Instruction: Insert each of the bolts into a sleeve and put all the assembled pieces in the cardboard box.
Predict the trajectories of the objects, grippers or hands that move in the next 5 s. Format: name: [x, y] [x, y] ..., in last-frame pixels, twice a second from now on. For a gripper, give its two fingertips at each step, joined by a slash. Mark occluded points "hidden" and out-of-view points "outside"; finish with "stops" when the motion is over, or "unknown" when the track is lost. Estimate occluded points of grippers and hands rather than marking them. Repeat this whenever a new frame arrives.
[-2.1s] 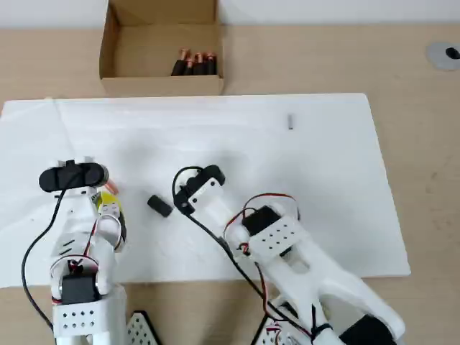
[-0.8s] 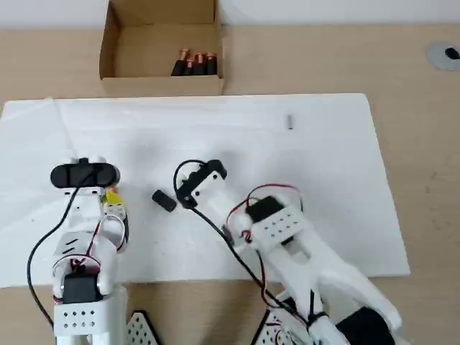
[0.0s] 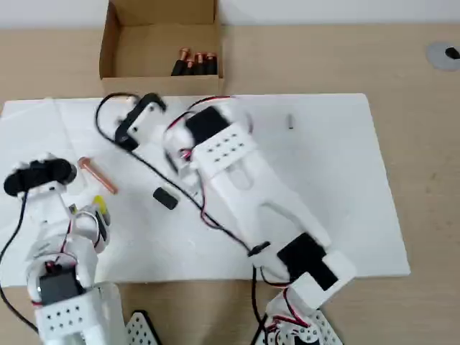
copper-colored bolt: [98, 175] [98, 175] [98, 175] [98, 175] [98, 175] [98, 175] [98, 175] [98, 175] [98, 175] [96, 173] [88, 161]
left gripper: [74, 199]/[98, 196] [43, 188]/[72, 178] [24, 190]/[49, 176] [19, 191]/[43, 177] [19, 191]/[44, 177] [22, 191]/[48, 177] [37, 183]/[64, 171] [54, 175]/[78, 157] [70, 180]/[91, 156] [77, 184]/[95, 156] [73, 168]/[87, 148]
right gripper: [167, 171]/[188, 154] [152, 191]/[176, 171] [152, 201]/[174, 181] [155, 204]/[173, 188] [158, 203]/[170, 191] [157, 198]/[168, 188] [153, 175]/[164, 165] [179, 118]/[191, 110] [204, 93]/[216, 87] [203, 92]/[215, 86] [197, 90]/[210, 82]

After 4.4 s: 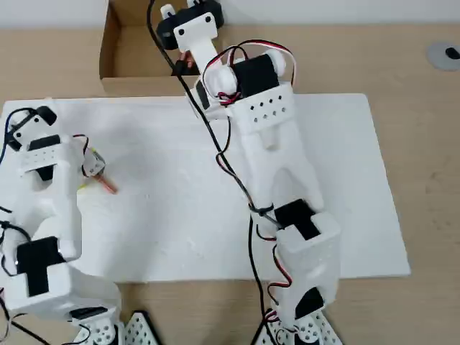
black cylindrical sleeve: hidden hidden hidden hidden hidden hidden [159, 178] [165, 167] stops
copper-colored bolt: [98, 175] [90, 163] [81, 151] [65, 140] [34, 136] [70, 135] [101, 137] [116, 155] [134, 134] [143, 132] [149, 131]
left gripper: [78, 188]/[96, 158] [74, 171]/[88, 149] [69, 154]/[80, 141] [53, 137]/[61, 129] [10, 122]/[18, 112] [51, 123]/[63, 114] [86, 127]/[103, 119] [101, 144]/[121, 137] [123, 123]/[140, 117] [133, 119]/[149, 114] [140, 118]/[155, 114]
right gripper: [204, 93]/[216, 87] [198, 90]/[211, 83] [192, 88]/[206, 79] [189, 93]/[203, 84] [189, 129]/[204, 119] [167, 161]/[183, 147] [150, 184]/[168, 168] [152, 172]/[172, 157] stops

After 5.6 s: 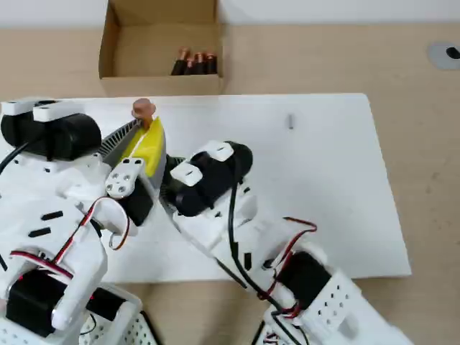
black cylindrical sleeve: [167, 169] hidden hidden hidden [178, 167] hidden hidden hidden hidden [186, 72] [190, 74]
copper-colored bolt: [153, 133] [162, 146] [170, 159] [177, 168] [176, 159] hidden [177, 26] hidden hidden [185, 63] [190, 63]
left gripper: [144, 119]/[158, 116] [153, 134]/[167, 137] [162, 150]/[176, 158] [160, 163]/[175, 174] [114, 167]/[139, 168] [26, 180]/[48, 169] [4, 207]/[20, 197] [8, 221]/[29, 211] [6, 223]/[26, 213] [11, 222]/[34, 211] [24, 218]/[48, 207]
right gripper: [155, 174]/[172, 157] [158, 175]/[175, 158] [161, 175]/[178, 159] [164, 173]/[181, 158] [163, 159]/[182, 149] [176, 74]/[191, 67] [181, 46]/[193, 41] [188, 61]/[200, 56] [182, 64]/[198, 59] [201, 42]/[223, 34] [248, 77]/[272, 69]

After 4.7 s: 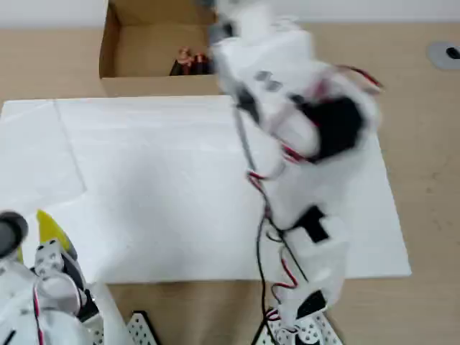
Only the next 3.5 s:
left gripper: [14, 221]/[39, 210] [30, 216]/[54, 206] [47, 228]/[70, 217] [64, 236]/[85, 225] stops
right gripper: [211, 30]/[236, 22] [272, 108]/[295, 100] [257, 185]/[275, 179] [264, 200]/[279, 196] stops

